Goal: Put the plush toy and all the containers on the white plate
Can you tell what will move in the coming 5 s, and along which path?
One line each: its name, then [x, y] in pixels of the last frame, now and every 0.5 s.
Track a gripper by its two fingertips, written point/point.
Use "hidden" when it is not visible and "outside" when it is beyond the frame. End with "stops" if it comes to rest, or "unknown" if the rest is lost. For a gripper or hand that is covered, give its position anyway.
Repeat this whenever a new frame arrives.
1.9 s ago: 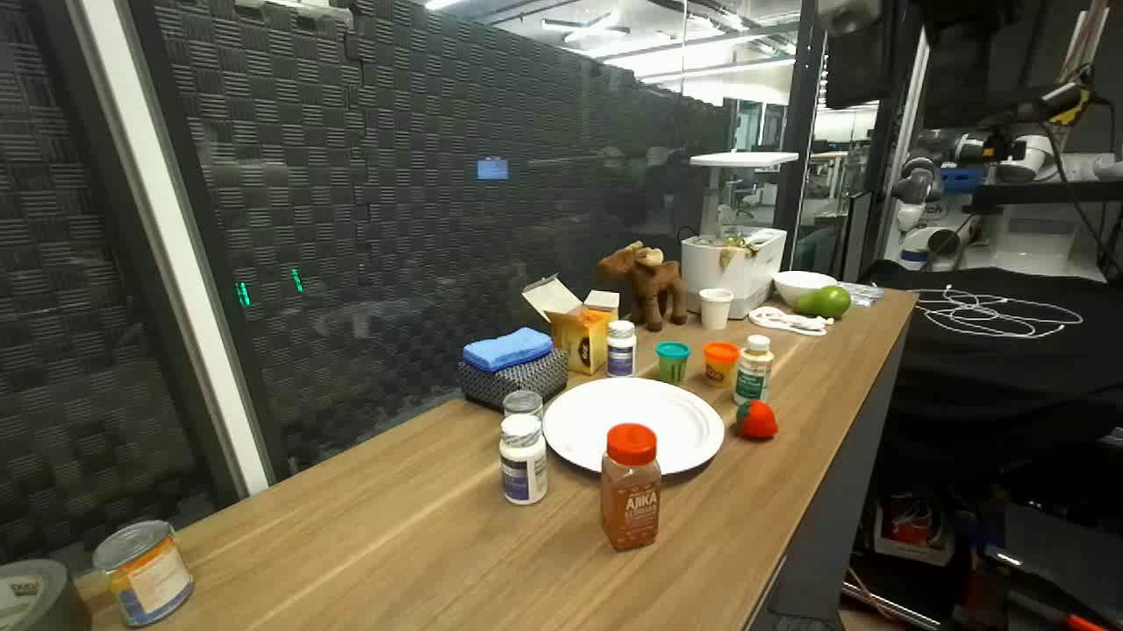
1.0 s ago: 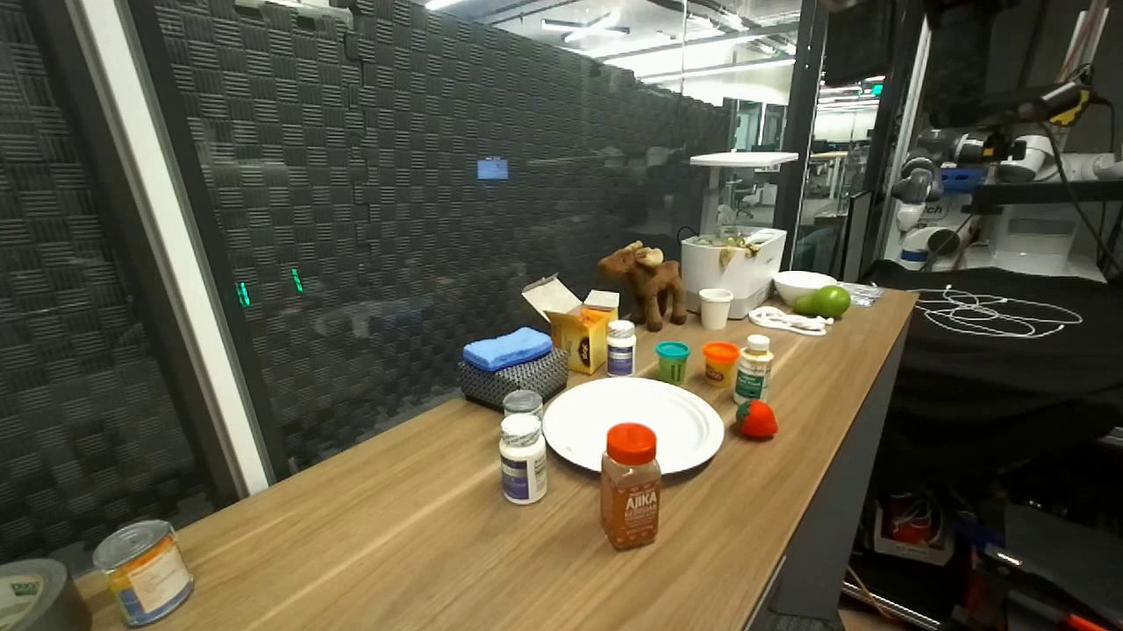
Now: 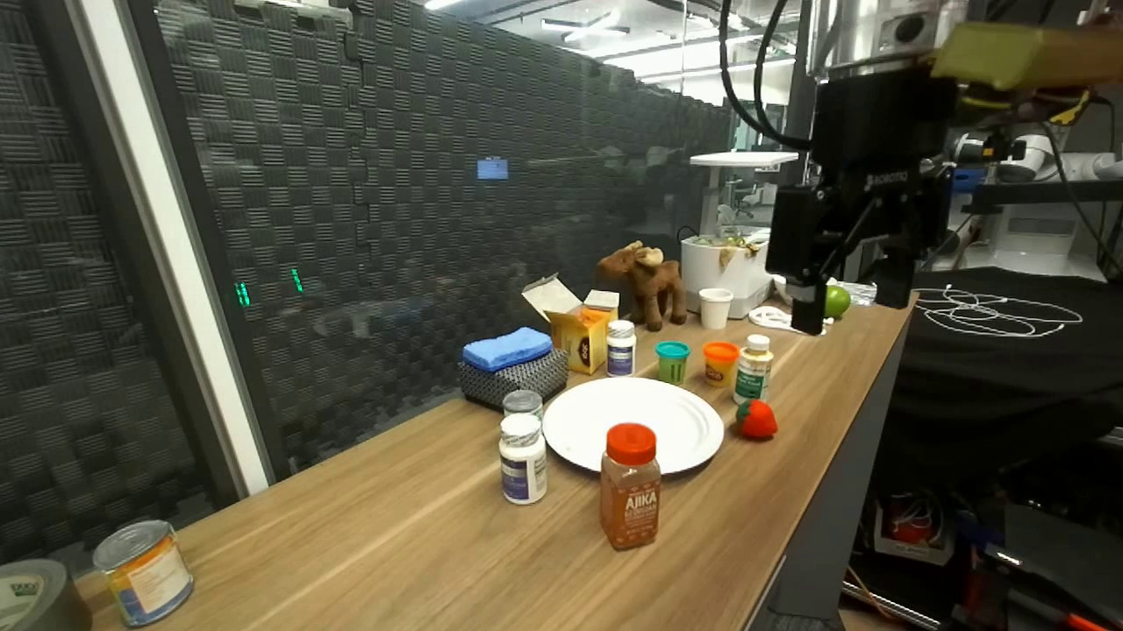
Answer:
red plush strawberry: [756, 419] [756, 419] [756, 419] [757, 418] [759, 416] [762, 414] [753, 409] [713, 399] [673, 392] [633, 395] [592, 399]
gripper: [887, 303]/[809, 328] [878, 364]/[801, 375] [823, 389]/[753, 391] [823, 423]/[754, 428] [805, 420]/[738, 422] [787, 438]/[735, 439] [780, 419]/[746, 419] [760, 403]/[726, 404] [667, 395]/[632, 396] [613, 389]/[580, 388] [611, 400]/[573, 400]

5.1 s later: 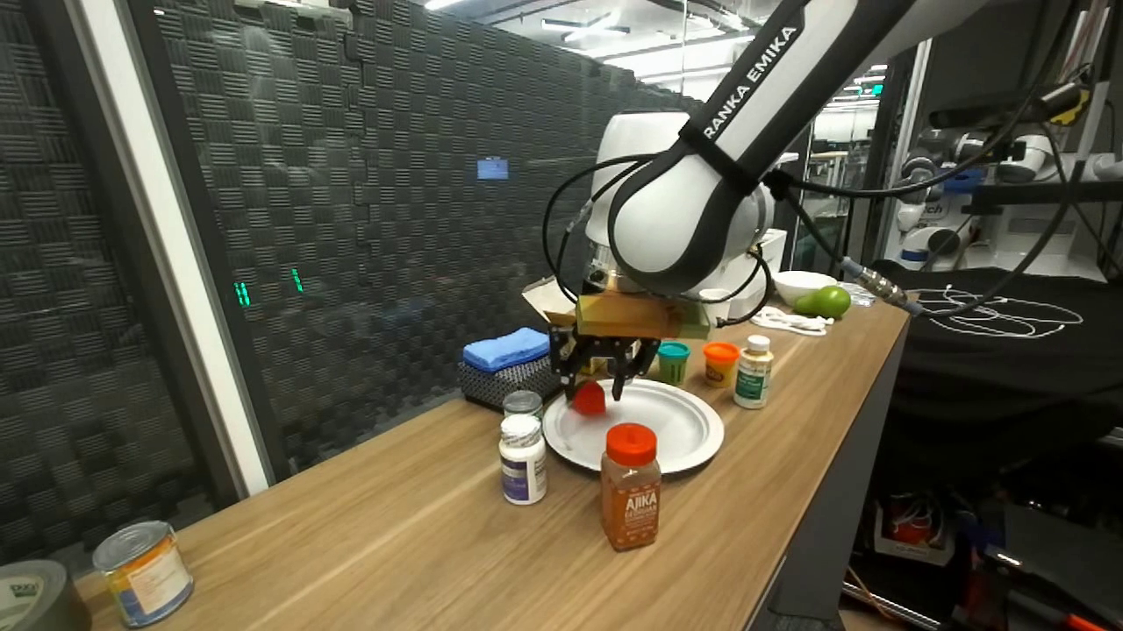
gripper: [613, 397]/[570, 397] [625, 392]/[563, 389] [625, 356]/[564, 350] [634, 330]/[573, 327] [637, 331]/[578, 330] [645, 321]/[593, 331] [637, 318]/[592, 332] [636, 318]/[616, 326] [634, 322]/[603, 335] [645, 323]/[602, 341] [640, 334]/[616, 345]

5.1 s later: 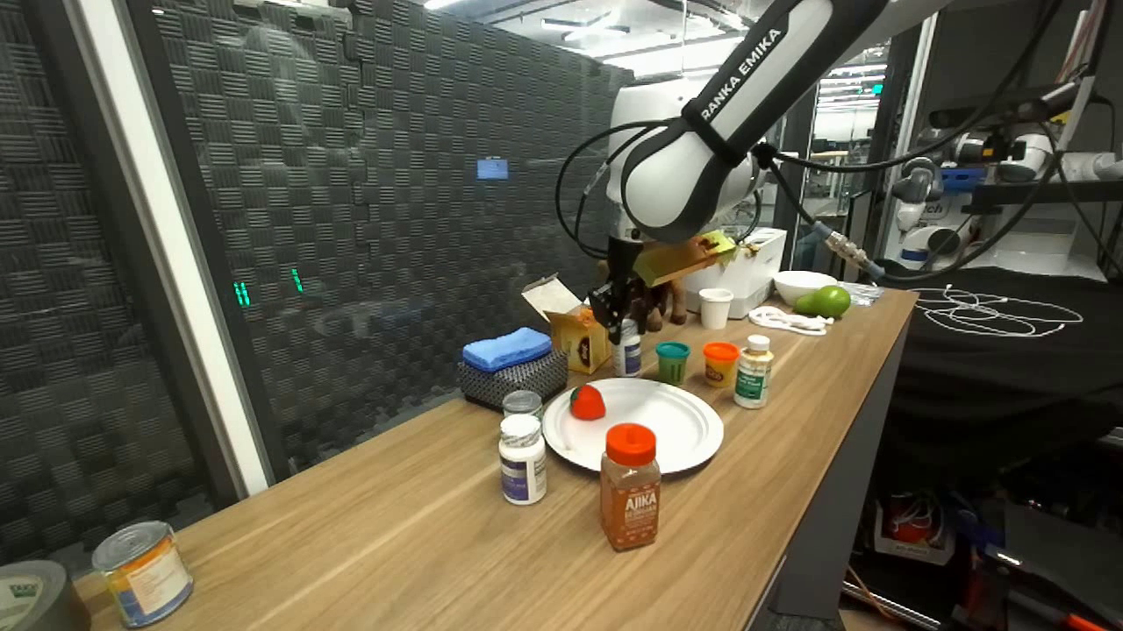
white bottle with purple label: [626, 347] [626, 330] [625, 333] [619, 361] [619, 371] [620, 374] [619, 376] stops
white paper plate: [633, 426] [633, 426] [633, 426] [632, 404] [636, 403] [643, 413] [644, 418] stops
gripper: [638, 333]/[616, 342] [639, 310]/[617, 318] [638, 316]/[614, 324] [635, 352]/[610, 358] [628, 352]/[603, 357] [629, 351]/[605, 357] [638, 359]/[614, 366] [631, 363]/[605, 371] [657, 320]/[605, 332] [688, 299]/[636, 308] [685, 329]/[635, 343]

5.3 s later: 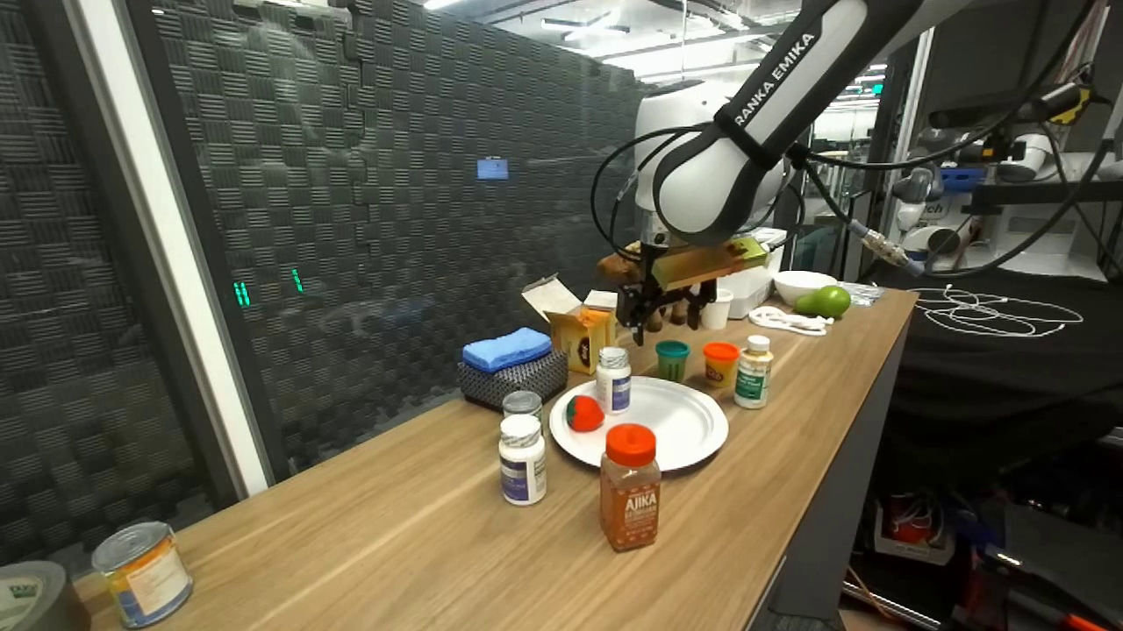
green tub with teal lid: [672, 361] [672, 361] [672, 361] [672, 356] [672, 351] [667, 359] [662, 368] [657, 376] [653, 382] stops
gripper: [691, 328]/[642, 343] [703, 334]/[655, 348] [695, 342]/[647, 355] [688, 354]/[657, 363] [685, 344]/[659, 352] [687, 332]/[664, 341] [674, 356]/[656, 369] [662, 372]/[644, 386] [660, 375]/[638, 392] [666, 328]/[635, 351] [703, 314]/[675, 336]

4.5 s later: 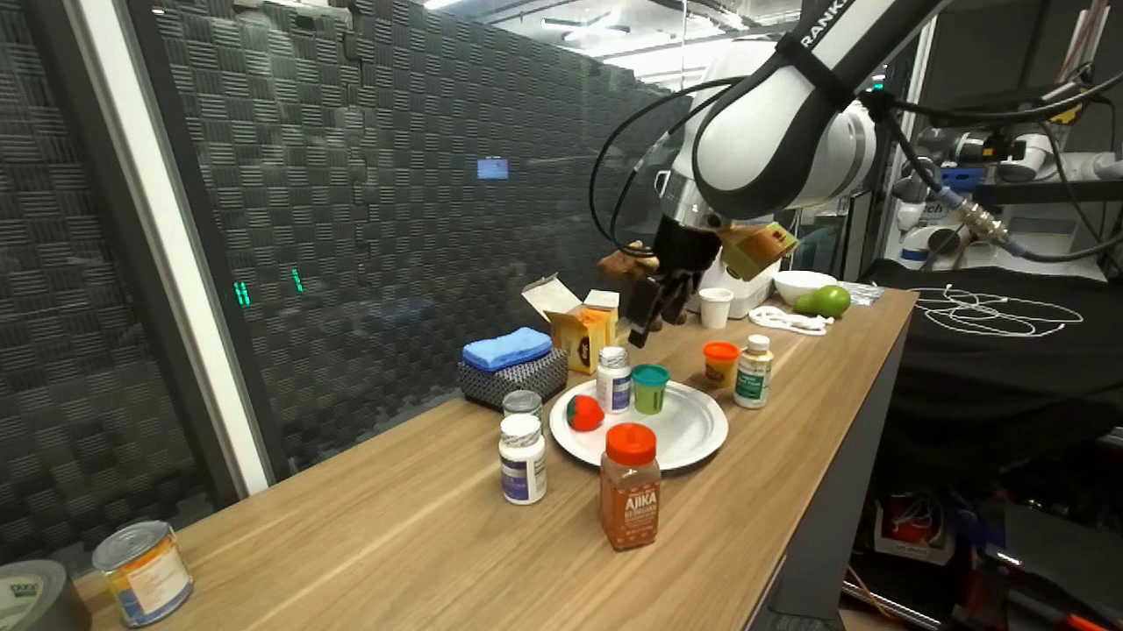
yellow tub with orange lid: [719, 363] [719, 363] [719, 363] [719, 363] [719, 362] [716, 357] [713, 352] [700, 358] [684, 369] [689, 384] [687, 393]
gripper: [667, 325]/[637, 347] [705, 316]/[677, 338] [714, 331]/[688, 353] [715, 334]/[690, 357] [729, 337]/[705, 360] [730, 347]/[715, 362] [723, 339]/[708, 351] [708, 337]/[691, 350] [692, 352]/[673, 366] [698, 365]/[679, 382] [694, 374]/[675, 392]

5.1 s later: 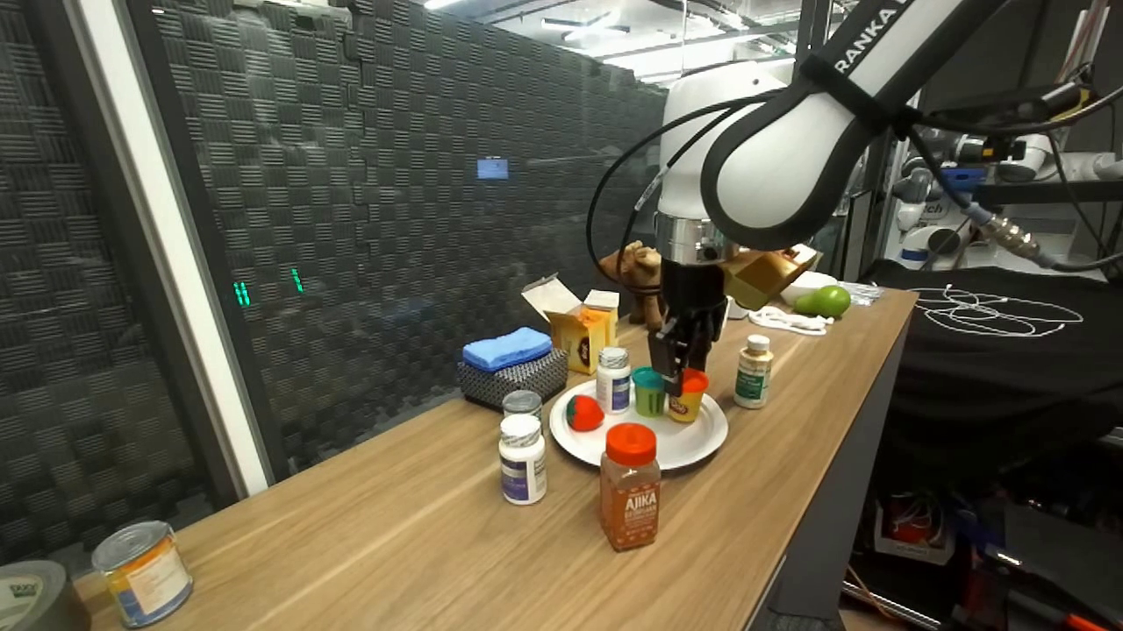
gripper: [694, 376]/[675, 393] [700, 361]/[663, 387] [736, 323]/[690, 339] [781, 316]/[729, 328] [791, 322]/[738, 334] [788, 335]/[741, 344] [766, 348]/[732, 354] [757, 342]/[751, 343] [760, 333]/[751, 335] [770, 326]/[731, 336] [784, 329]/[731, 342]

